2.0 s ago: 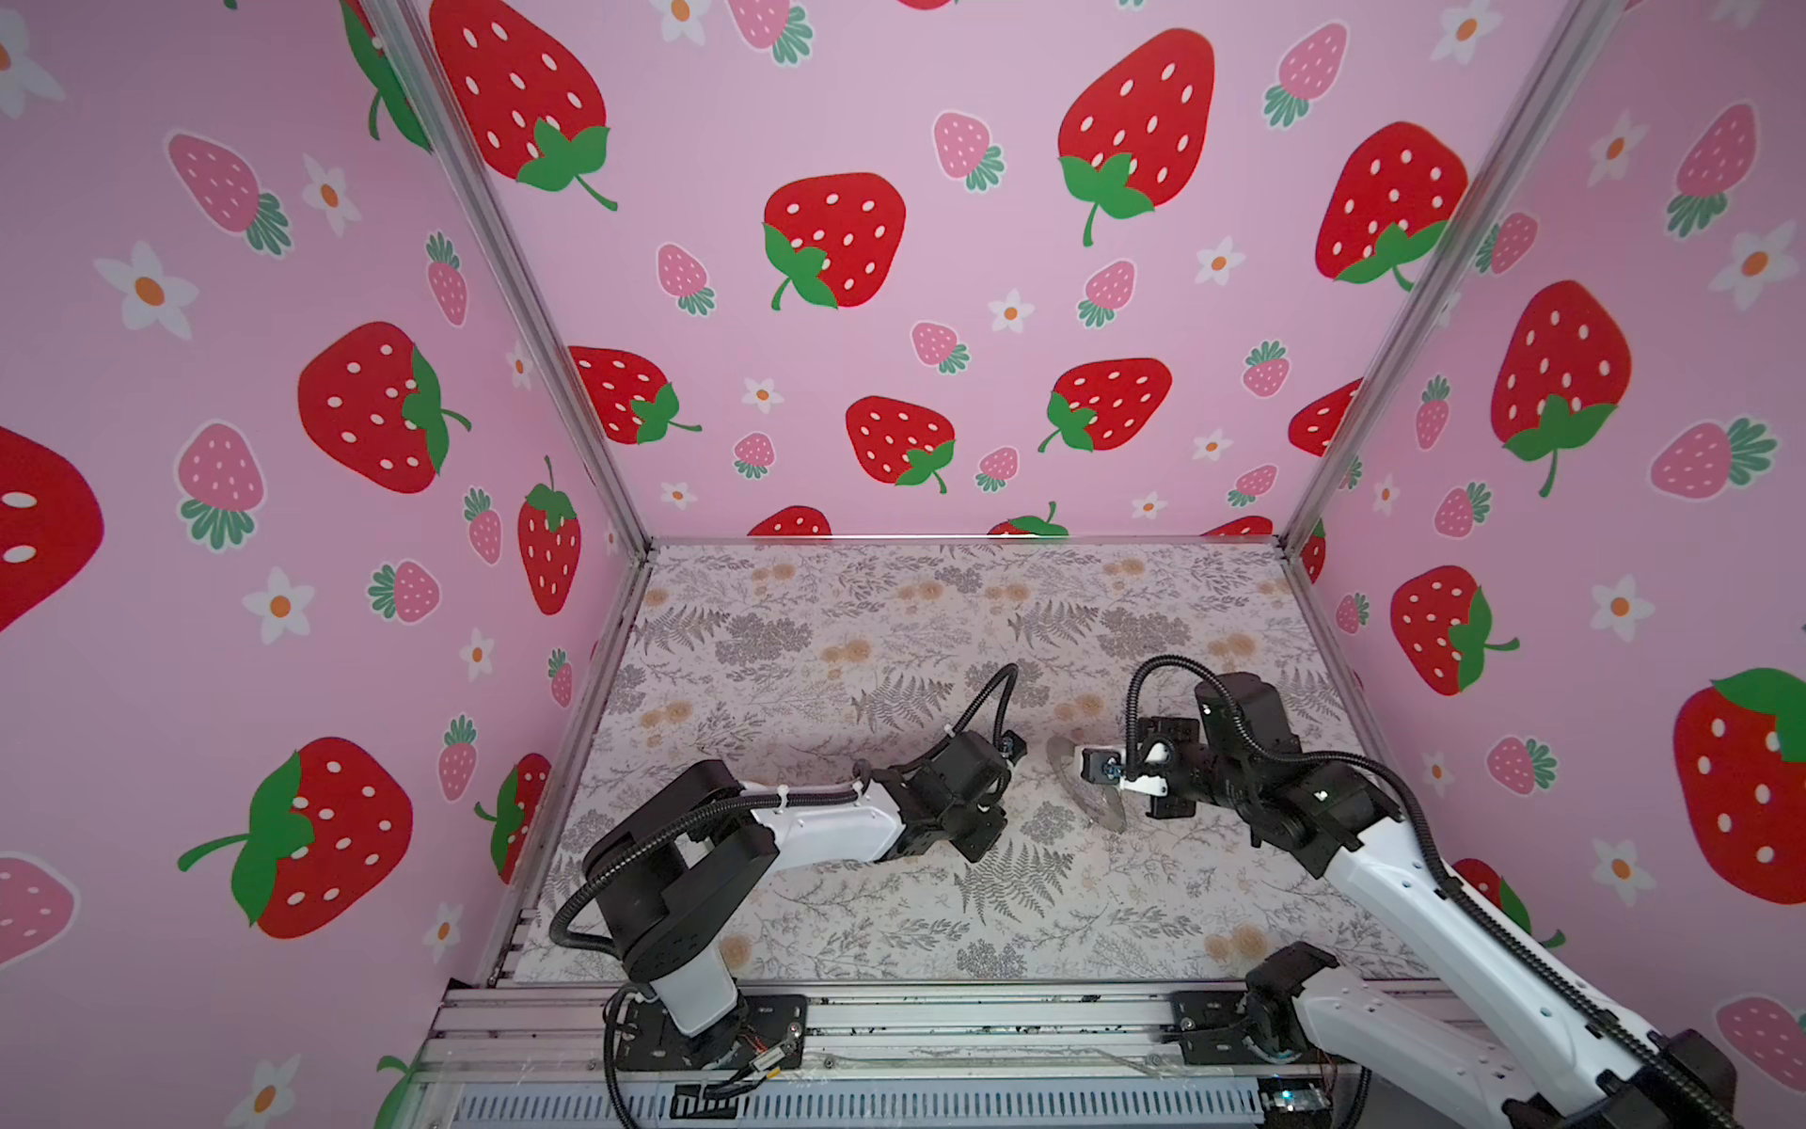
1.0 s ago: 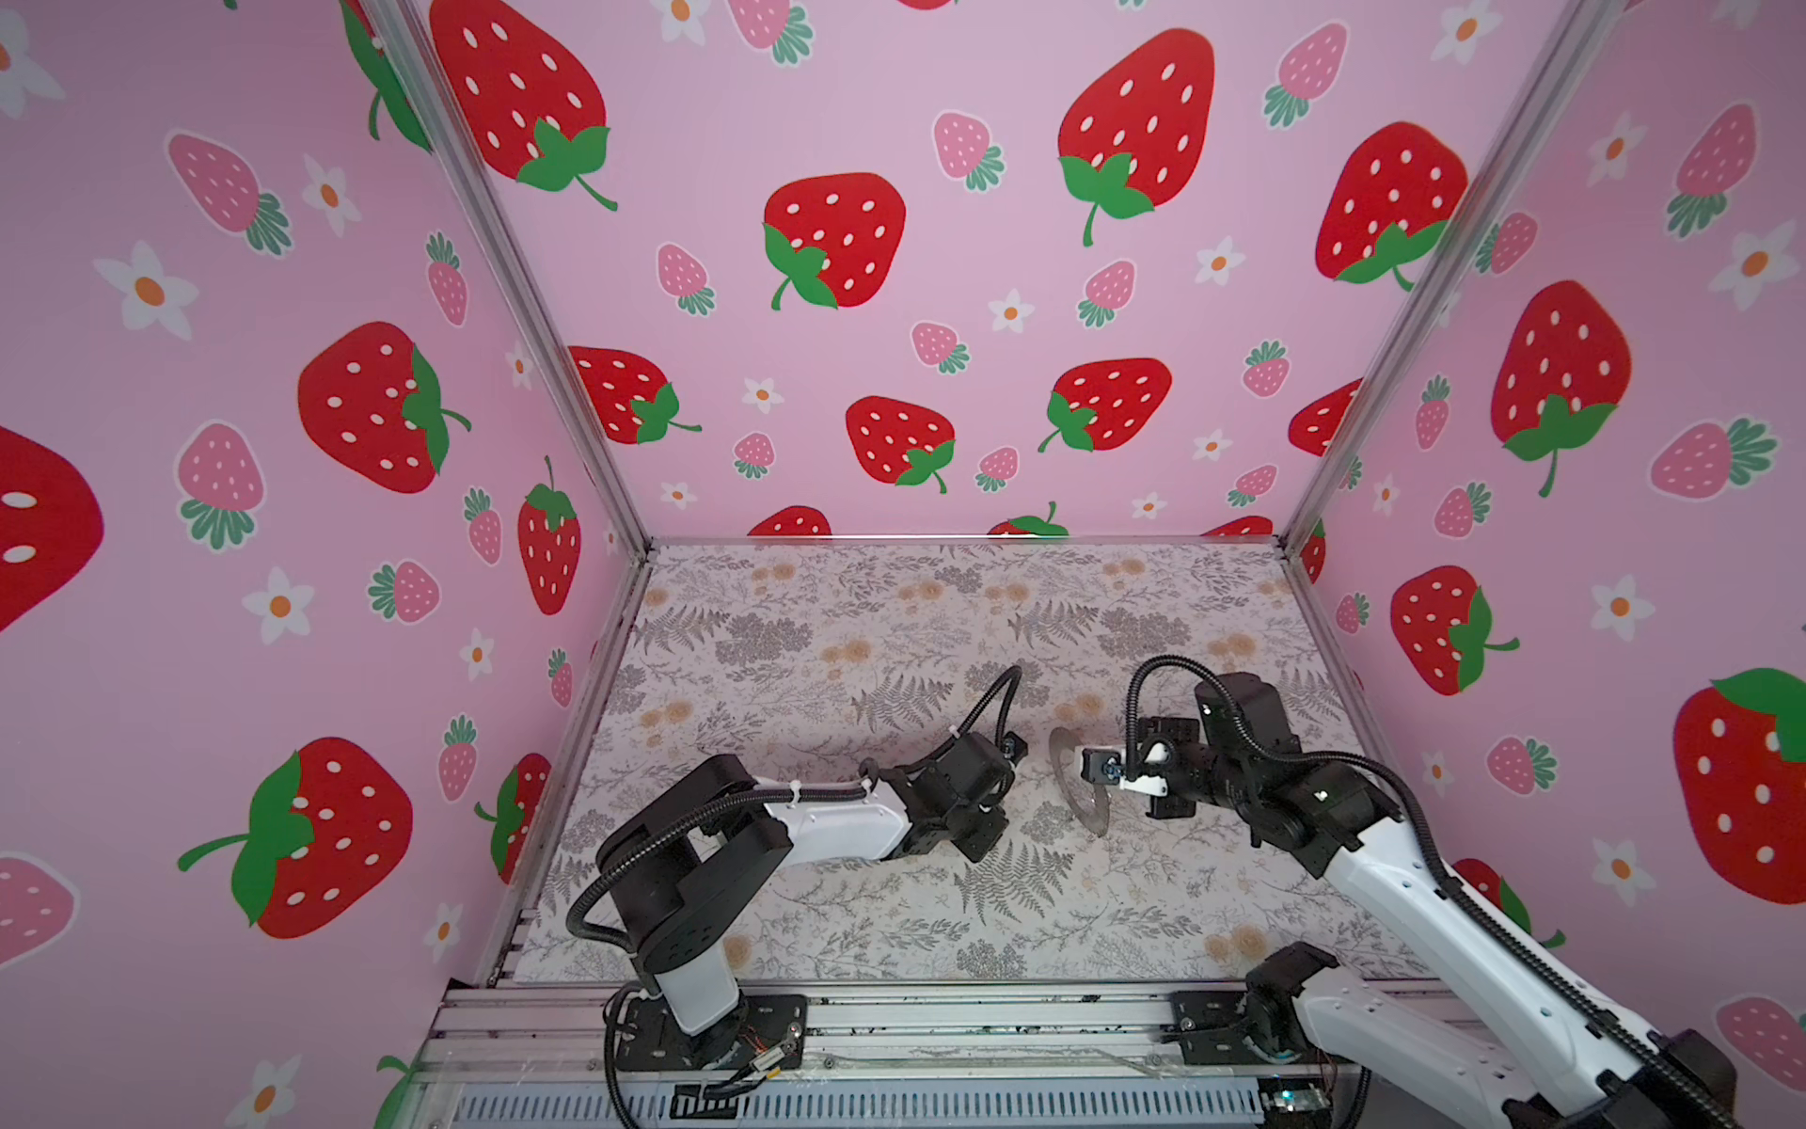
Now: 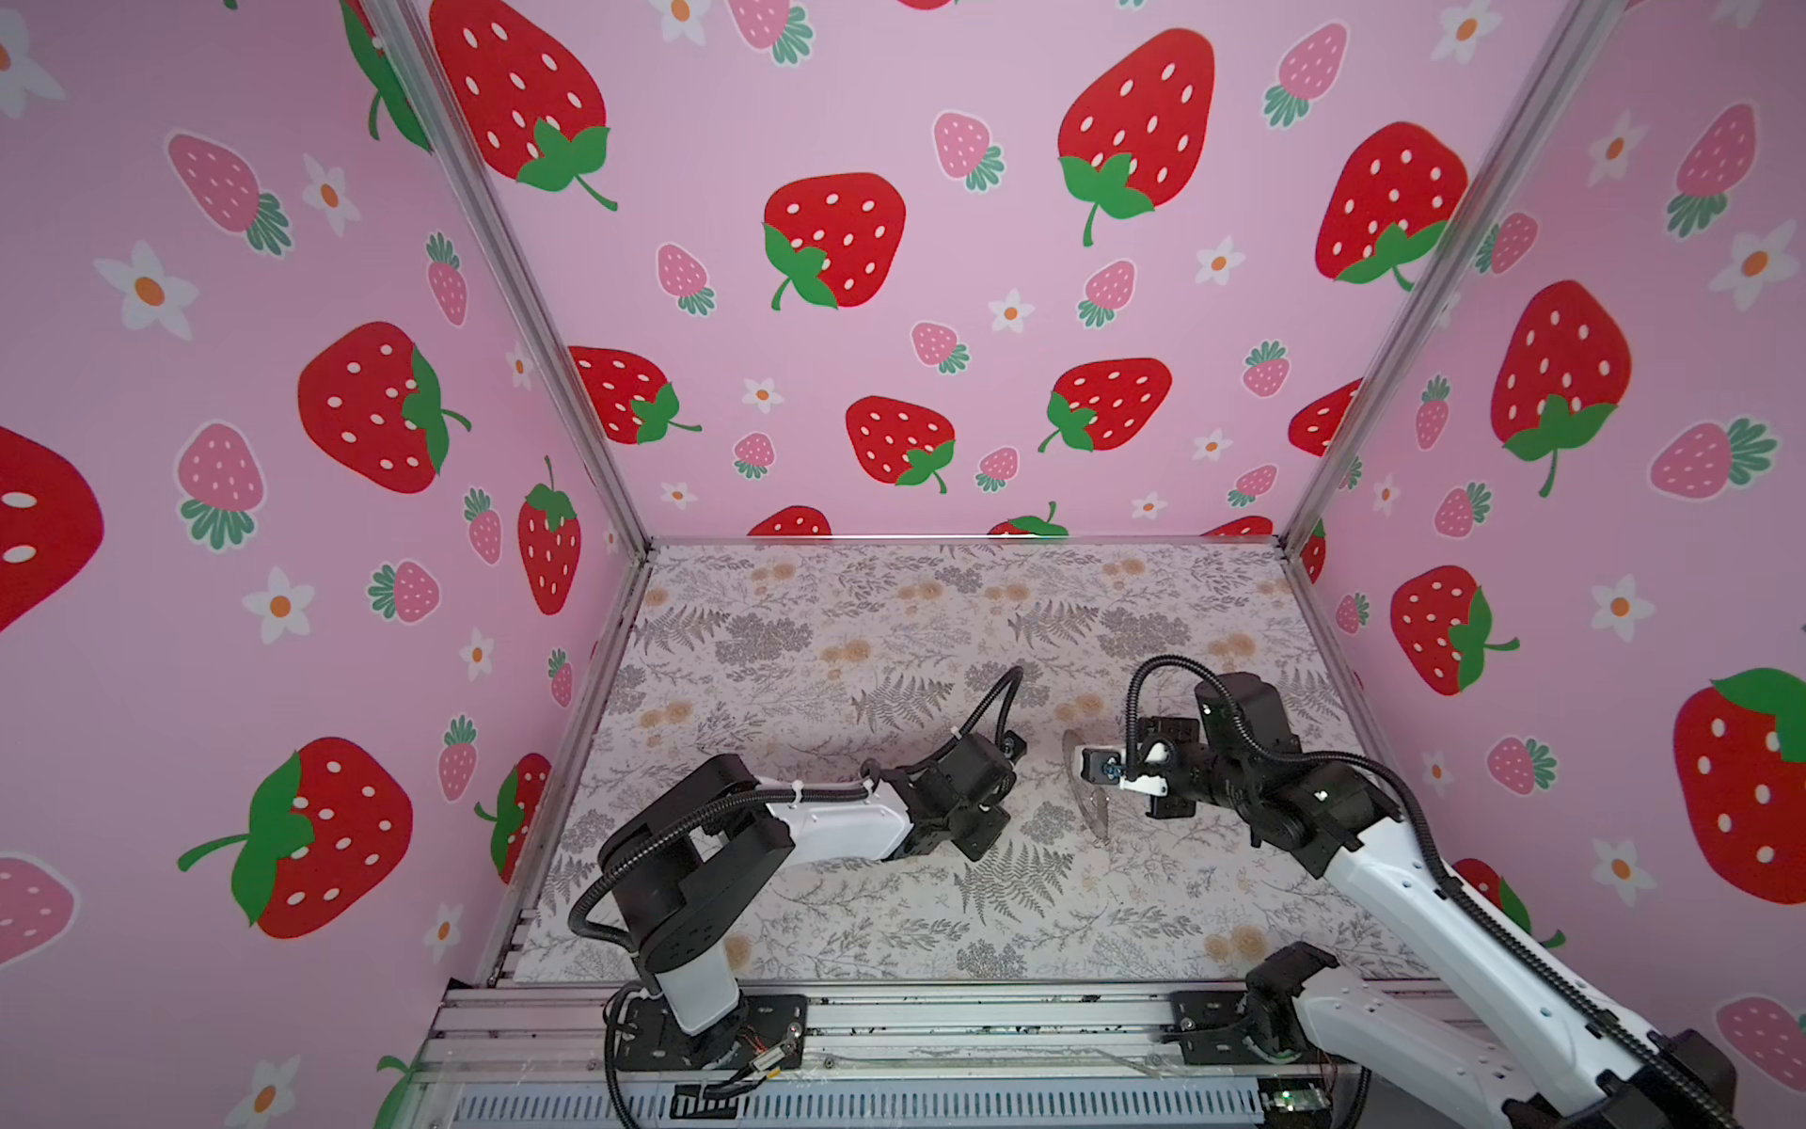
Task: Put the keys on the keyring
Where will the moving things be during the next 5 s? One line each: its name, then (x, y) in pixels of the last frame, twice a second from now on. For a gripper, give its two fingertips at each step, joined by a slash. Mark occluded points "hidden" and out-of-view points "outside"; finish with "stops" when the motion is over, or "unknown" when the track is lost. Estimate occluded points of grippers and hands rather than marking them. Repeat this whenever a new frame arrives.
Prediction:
large flat metal keyring: (1086, 785) (1080, 785) (1078, 787) (1072, 787) (1073, 786) (1074, 786) (1075, 785) (1073, 787) (1058, 787) (1039, 785) (1037, 790)
robot's left gripper: (986, 810)/(986, 810) (981, 807)/(981, 807) (975, 813)/(976, 815) (926, 801)/(940, 810) (934, 817)/(946, 822) (944, 818)/(949, 820) (949, 814)/(949, 814) (964, 782)/(964, 782) (987, 744)/(987, 744) (991, 745)/(991, 745) (999, 730)/(999, 730)
robot's right gripper: (1103, 752)/(1103, 752) (1100, 756)/(1100, 756) (1096, 757)/(1096, 757) (1092, 755)/(1092, 755) (1092, 756)/(1092, 756) (1092, 756)/(1092, 755) (1092, 755)/(1092, 755) (1087, 759)/(1087, 759) (1071, 749)/(1071, 749) (1054, 751)/(1054, 751) (1045, 757)/(1045, 757)

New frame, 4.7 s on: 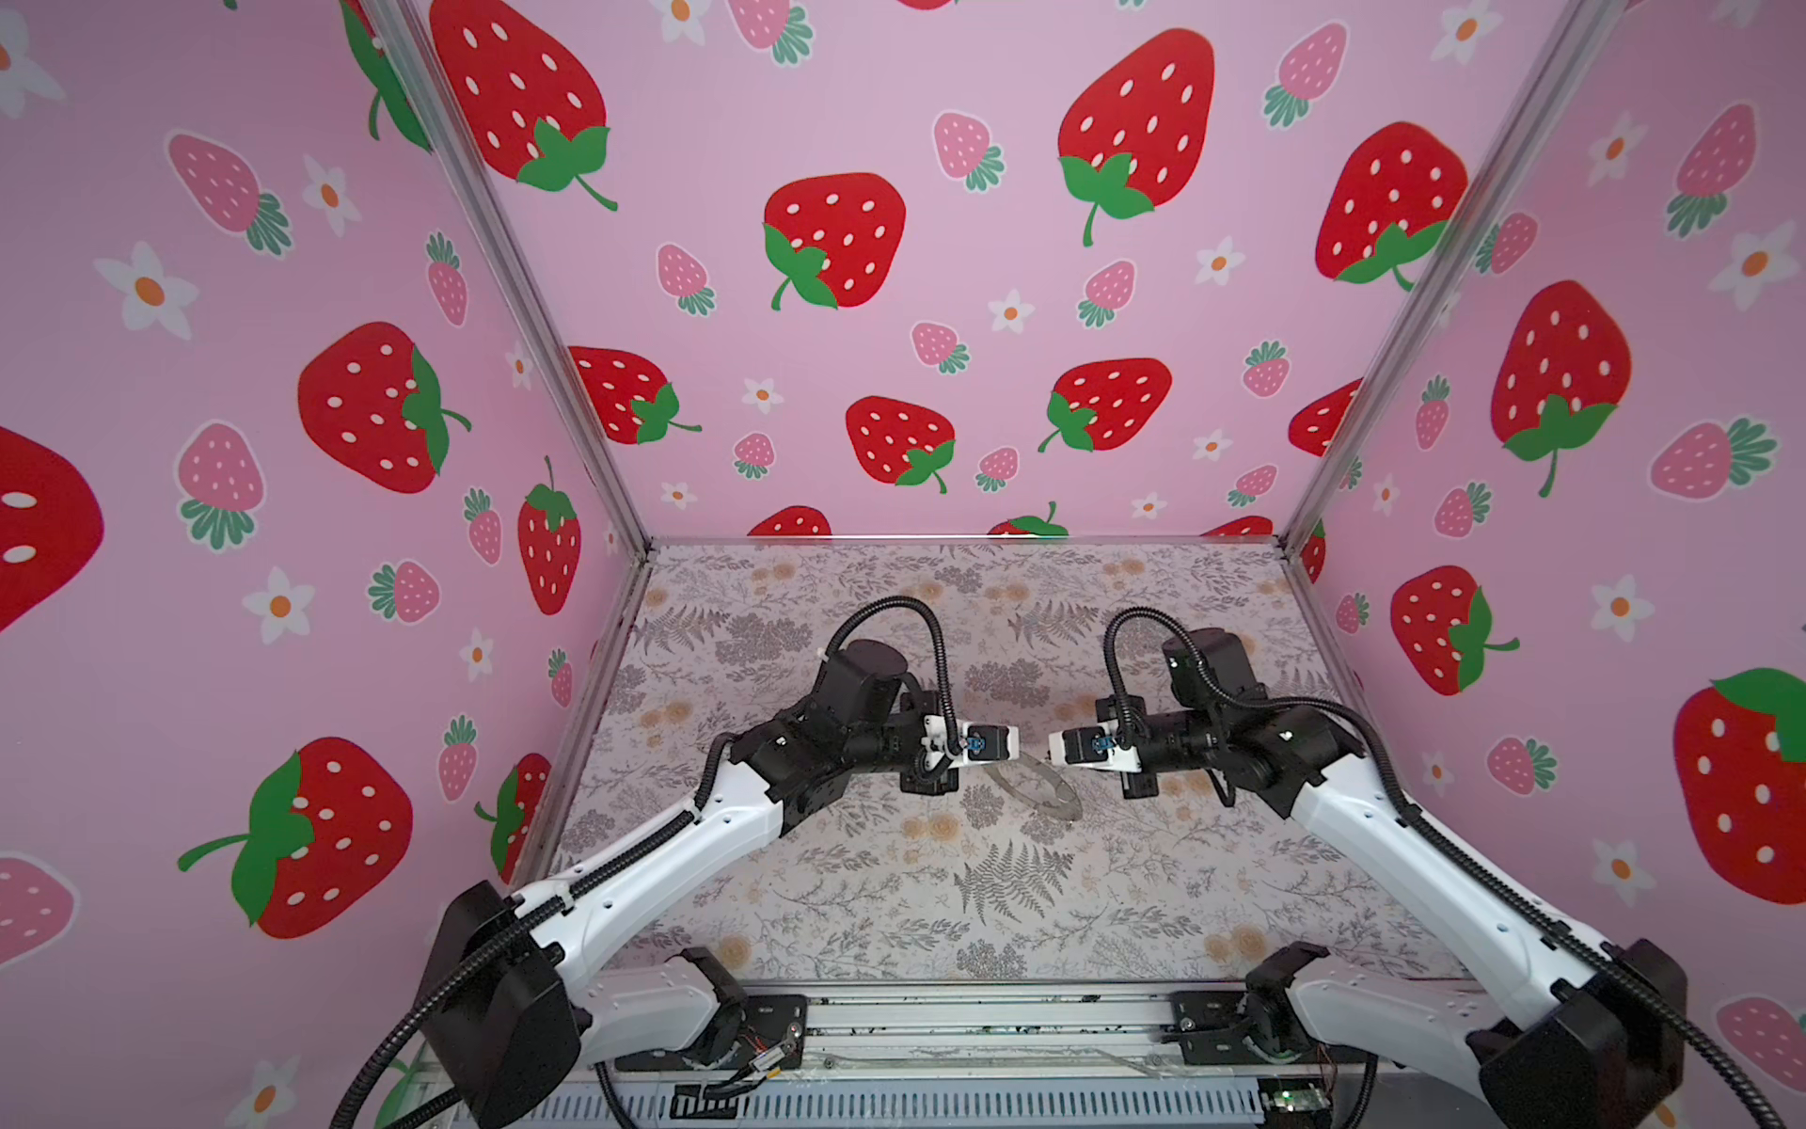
large flat metal keyring: (1033, 785) (1038, 793) (1038, 810) (1024, 802) (1031, 806) (1038, 810) (1038, 810) (1024, 799) (1027, 804) (1024, 816) (1024, 827)
robot's left gripper: (993, 739)/(993, 739) (1006, 730)/(1006, 730) (1005, 718)/(1005, 718) (1022, 706)/(1022, 706) (1028, 722)/(1028, 722) (1023, 749)/(1023, 749) (1011, 737)/(1011, 737) (994, 768)/(994, 768) (1005, 774)/(1005, 774) stops

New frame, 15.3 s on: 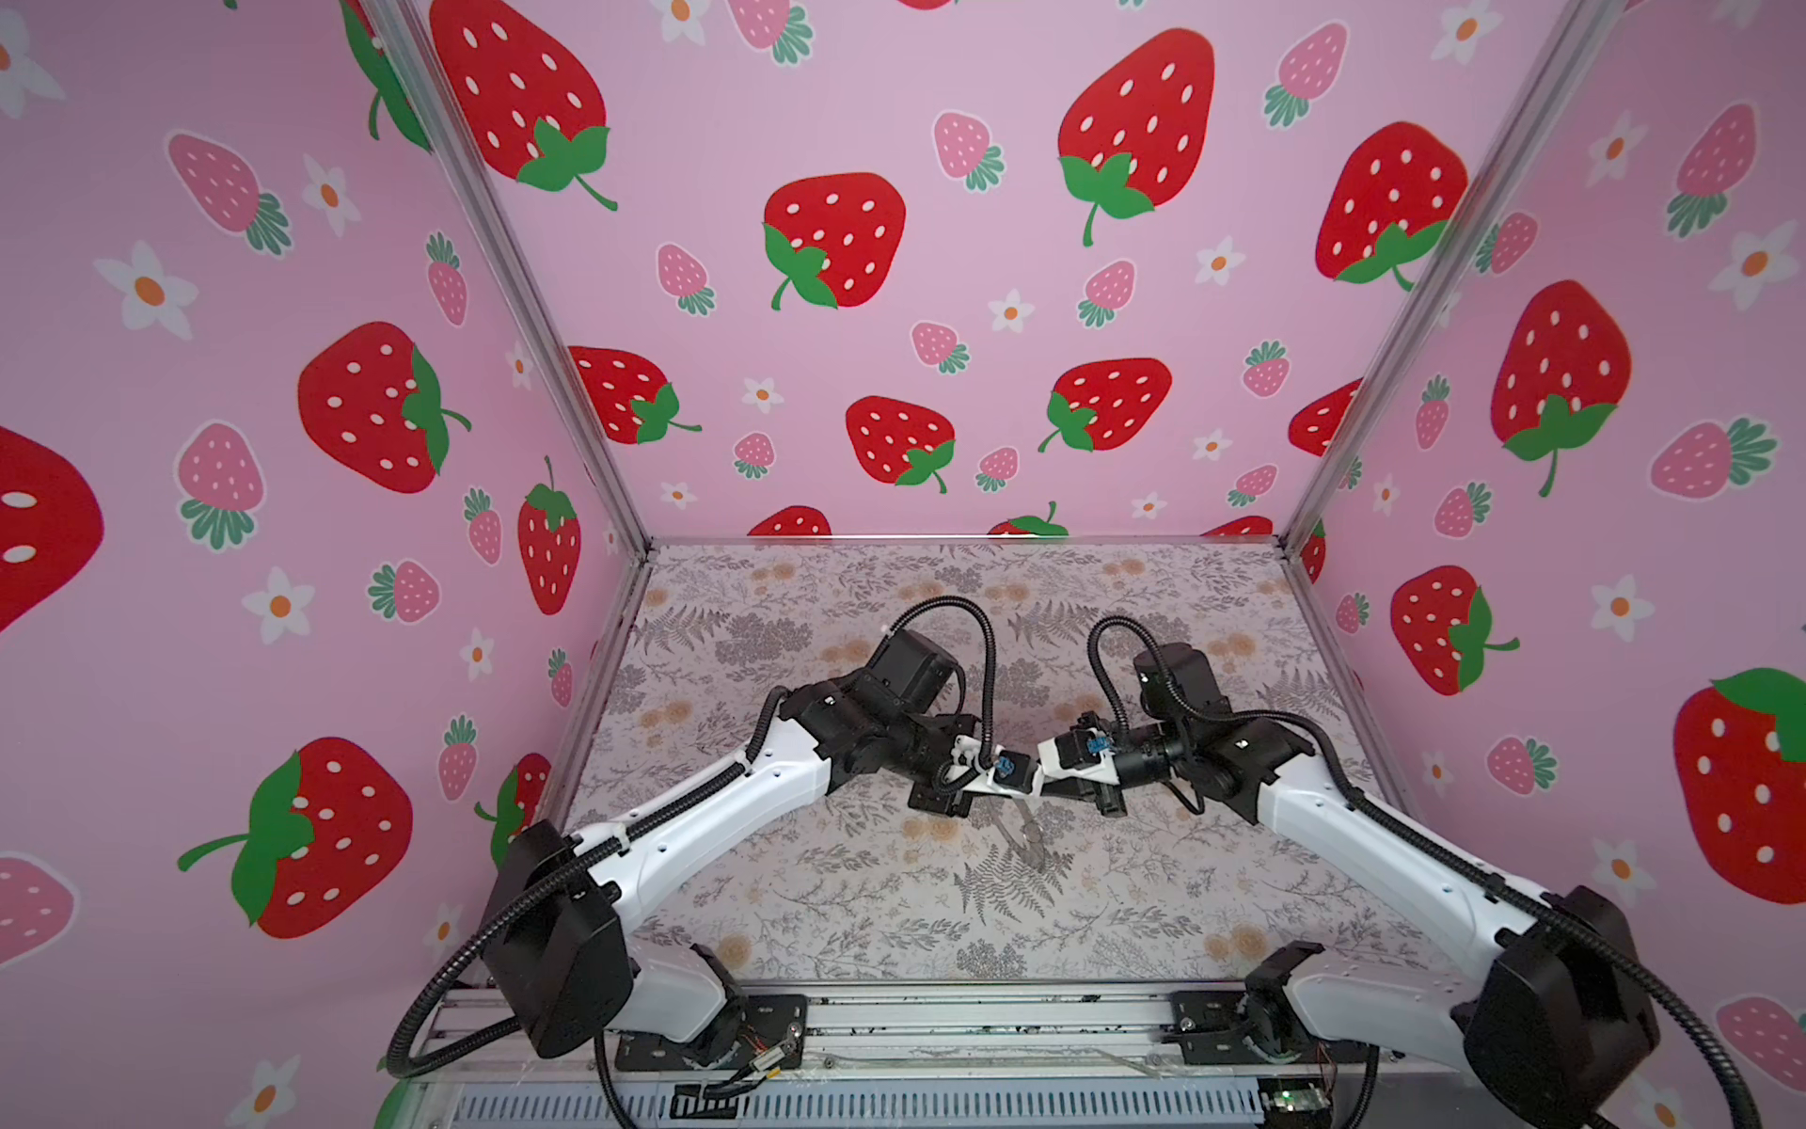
large flat metal keyring: (1019, 819) (1021, 819) (1007, 819) (999, 801) (997, 782) (1003, 765) (1015, 748) (1024, 746) (1021, 756) stops
key with green tag: hidden hidden (1005, 793) hidden hidden hidden hidden hidden (1033, 731) (1027, 739) hidden
robot's left gripper: (1009, 792)/(1009, 793) (1008, 789)/(1008, 791) (1000, 757)/(997, 784) (1001, 756)/(1001, 769) (1004, 746)/(1004, 749) (1011, 722)/(1011, 725) (1020, 699)/(1021, 702) (1013, 690)/(1025, 721) (987, 675)/(993, 708) (1011, 720)/(1010, 740) (1010, 709)/(1009, 727)
robot's right gripper: (1019, 791)/(1017, 777) (1019, 786)/(1019, 786) (1017, 777)/(1017, 777) (1015, 765)/(1015, 765) (1019, 746)/(1020, 746) (1028, 722)/(1028, 722) (1039, 696)/(1039, 695) (1047, 681)/(1047, 681) (1039, 710)/(1039, 710) stops

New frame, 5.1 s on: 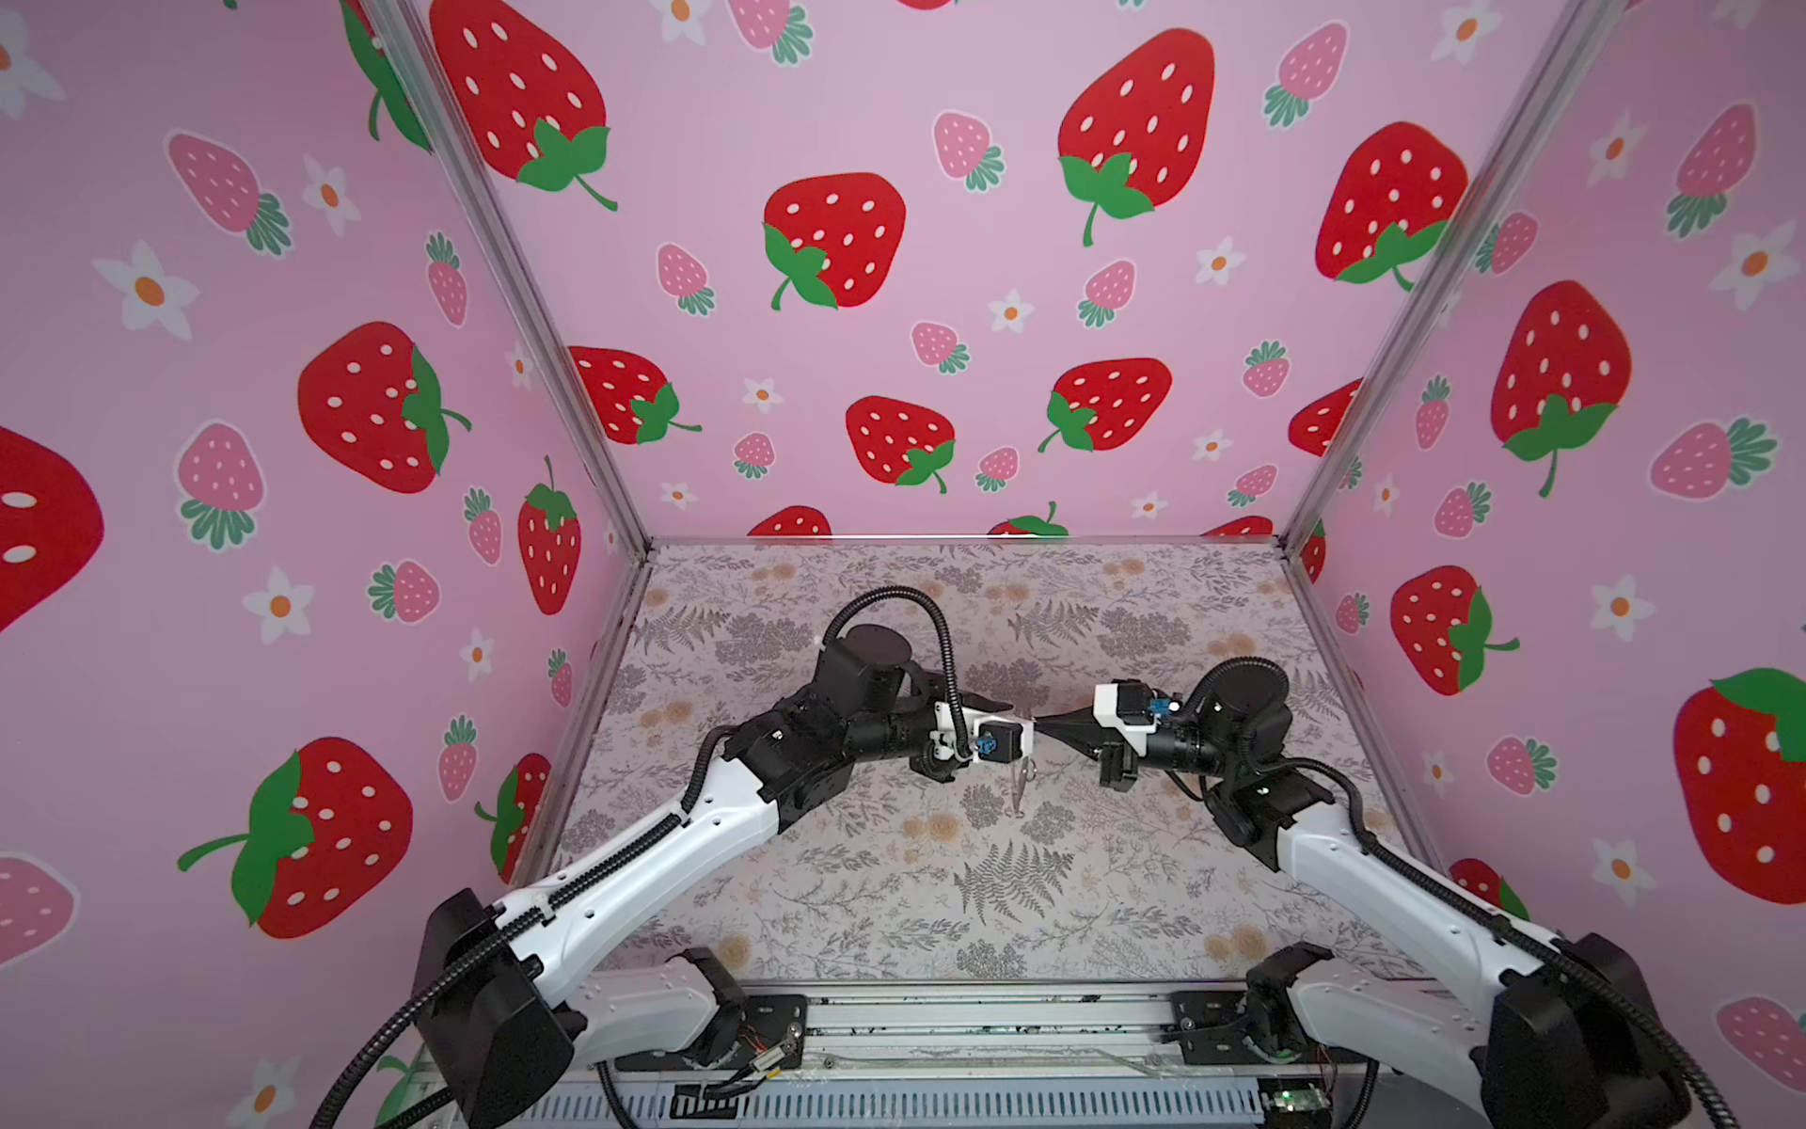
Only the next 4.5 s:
robot's left gripper: (1009, 707)/(1009, 725) (1014, 715)/(1013, 738) (1012, 717)/(1014, 738) (1020, 737)/(1020, 738) (1024, 743)/(1024, 743) (1023, 730)/(1023, 740) (979, 694)/(985, 727) (1008, 710)/(1009, 735) (1020, 717)/(1020, 731) (1022, 720)/(1022, 720)

